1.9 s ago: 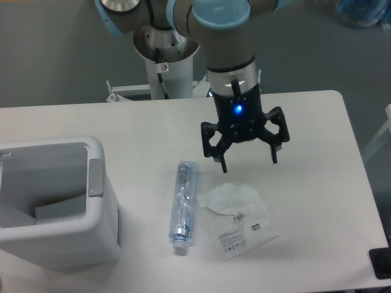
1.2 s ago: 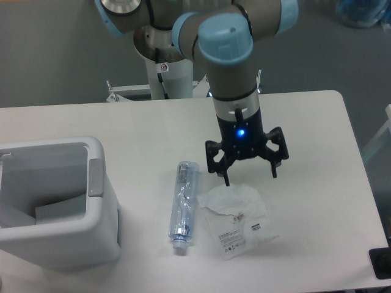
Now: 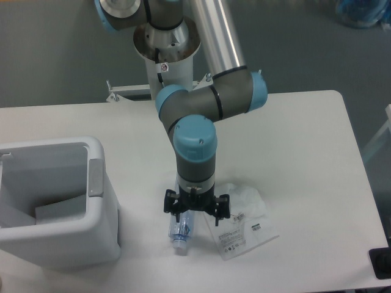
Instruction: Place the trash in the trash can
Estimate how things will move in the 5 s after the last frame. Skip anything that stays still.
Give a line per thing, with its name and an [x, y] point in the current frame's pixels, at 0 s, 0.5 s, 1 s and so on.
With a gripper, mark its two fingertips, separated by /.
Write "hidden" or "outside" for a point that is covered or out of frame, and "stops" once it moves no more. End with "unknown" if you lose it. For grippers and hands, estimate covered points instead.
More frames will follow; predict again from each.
gripper: [216, 222]/[180, 219] [206, 228]/[172, 224] [201, 229]/[167, 225] [199, 232]/[166, 227] [199, 232]/[166, 227] [198, 233]/[169, 229] [197, 234]/[167, 230] [196, 235]/[168, 230] stops

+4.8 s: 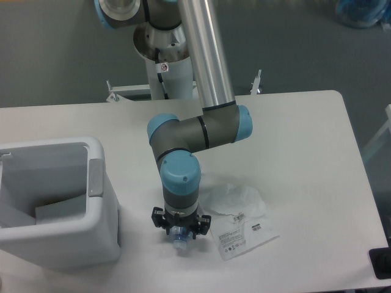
clear plastic bottle: [184, 204] [189, 209] [219, 221] [225, 204] [173, 184] [113, 176] [79, 181] [53, 189] [34, 195] [40, 194] [42, 193]
gripper: [194, 236]/[170, 232] [198, 241]/[173, 237] [244, 265]/[211, 265] [257, 241]/[217, 250] [203, 217]/[156, 224] [145, 208]/[95, 211] [66, 214]/[16, 212] [35, 226]/outside [41, 232]/outside [43, 225]/outside [155, 213]/[100, 219]

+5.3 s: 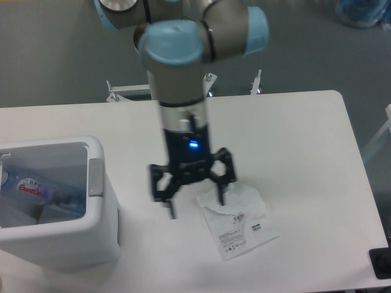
white plastic bag: [237, 220] [237, 220] [237, 220] [237, 220] [237, 220] [237, 220] [237, 220] [236, 220] [233, 219] [235, 217] [244, 213]
gripper: [223, 202]/[179, 214] [267, 176]/[237, 193] [274, 179]/[248, 196] [270, 188]/[242, 201] [273, 197]/[246, 210] [269, 197]/[242, 210] [266, 198]/[241, 210] [264, 200]/[240, 211] [259, 202]/[244, 209] [252, 202]/[248, 204] [256, 191]/[255, 191]

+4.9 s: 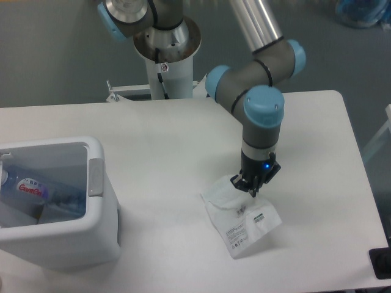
white plastic bag: [241, 215] [255, 206] [205, 182] [92, 177] [34, 176] [23, 184] [17, 196] [17, 199] [23, 200] [45, 202] [59, 204]
gripper: [254, 194]/[253, 194] [267, 174]/[267, 174] [233, 152]/[233, 152] [127, 148]/[127, 148] [60, 158]/[60, 158] [54, 166]/[54, 166] [49, 191]/[49, 191] [48, 193]/[48, 193] [49, 194]/[47, 193] [63, 194]/[27, 175] [58, 183]/[21, 165]

